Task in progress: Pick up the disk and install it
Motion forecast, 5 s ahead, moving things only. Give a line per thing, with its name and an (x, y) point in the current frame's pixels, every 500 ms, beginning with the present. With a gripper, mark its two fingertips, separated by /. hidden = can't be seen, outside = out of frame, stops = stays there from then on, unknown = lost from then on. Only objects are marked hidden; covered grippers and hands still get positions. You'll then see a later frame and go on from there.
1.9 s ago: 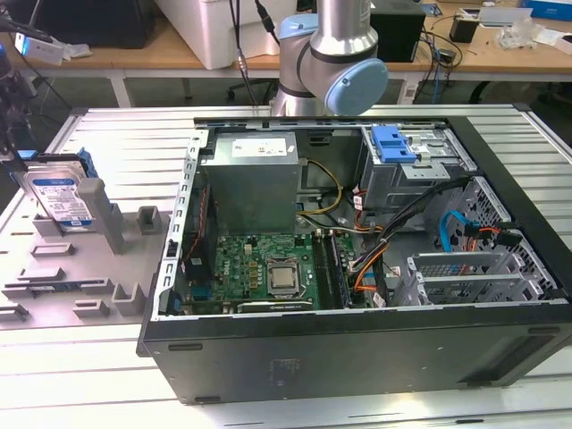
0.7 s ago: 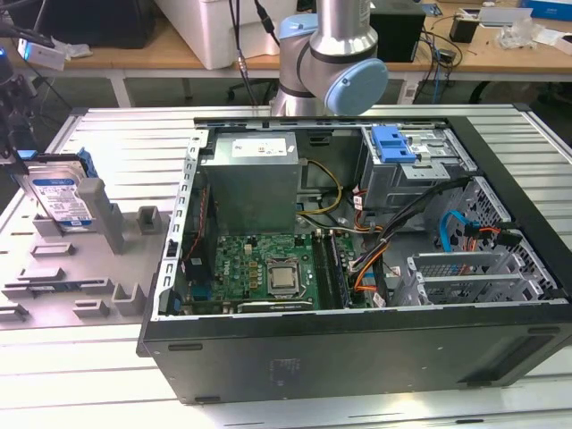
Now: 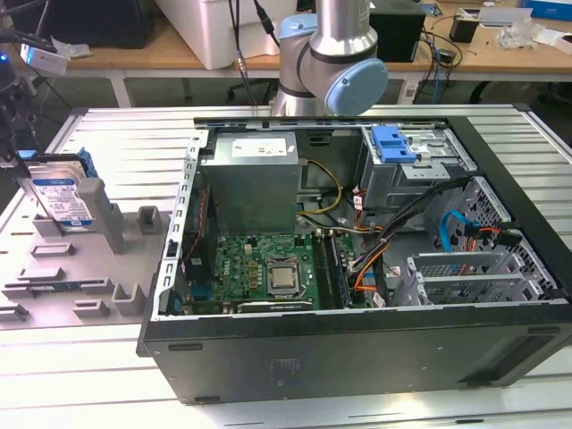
gripper: (29, 156)/(18, 177) (30, 158)/(19, 179) (32, 160)/(21, 181) (33, 163)/(23, 184) stops

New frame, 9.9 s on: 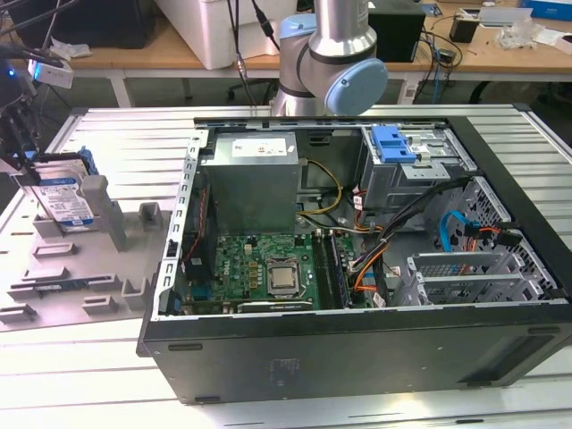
hard disk in blue caddy: (63, 192) (63, 192) (62, 191) (61, 189) (60, 187) (58, 184) (57, 181) (55, 178) (53, 175) (51, 172) (49, 167)
gripper: (33, 173)/(27, 185) (33, 173)/(27, 185) (32, 172)/(26, 184) (31, 169)/(24, 181) (29, 166)/(22, 178) (27, 163)/(20, 175) (25, 160)/(18, 172) (23, 156)/(16, 168) (20, 152)/(13, 164) (18, 149)/(11, 161) (15, 144)/(7, 156)

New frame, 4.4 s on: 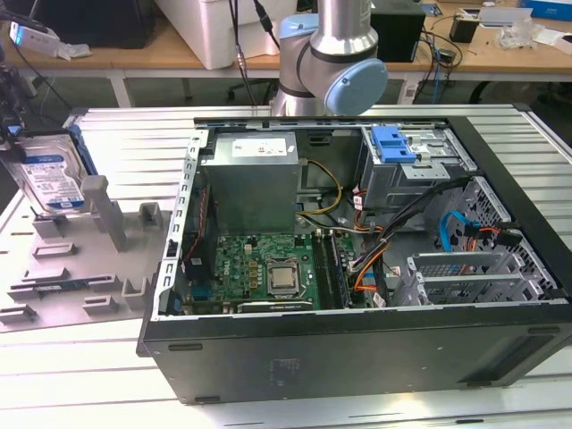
hard disk in blue caddy: (52, 173) (50, 168) (47, 164) (45, 160) (43, 156) (42, 154) (40, 150) (38, 146) (35, 140) (31, 132) (28, 127)
gripper: (18, 150)/(11, 161) (15, 145)/(8, 157) (13, 141)/(5, 153) (10, 136)/(2, 148) (7, 132)/outside (5, 128)/outside (3, 124)/outside outside outside outside outside

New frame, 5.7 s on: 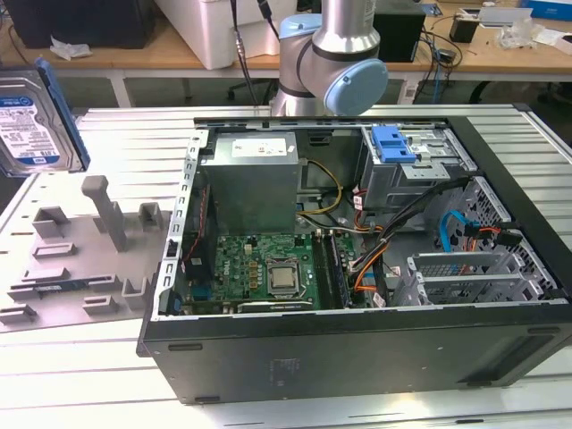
hard disk in blue caddy: (25, 121) (22, 113) (19, 106) (16, 99) (13, 94) (13, 93) (13, 93) (12, 92) (10, 89) (9, 87) (13, 85)

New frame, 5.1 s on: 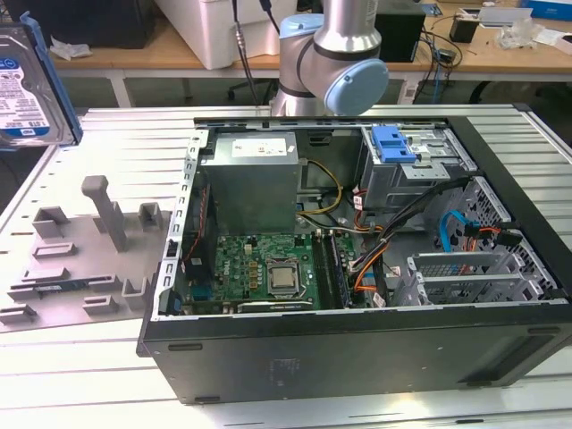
hard disk in blue caddy: (14, 85) (21, 85) (27, 86) (34, 87) (42, 88) (49, 89) (55, 89) (65, 90) (72, 90) (79, 91) (85, 92)
gripper: outside outside outside outside outside (7, 56)/outside (15, 56)/(5, 67) (25, 57)/(17, 68) (32, 57)/(24, 68) (41, 58)/(32, 69) (51, 59)/(43, 70)

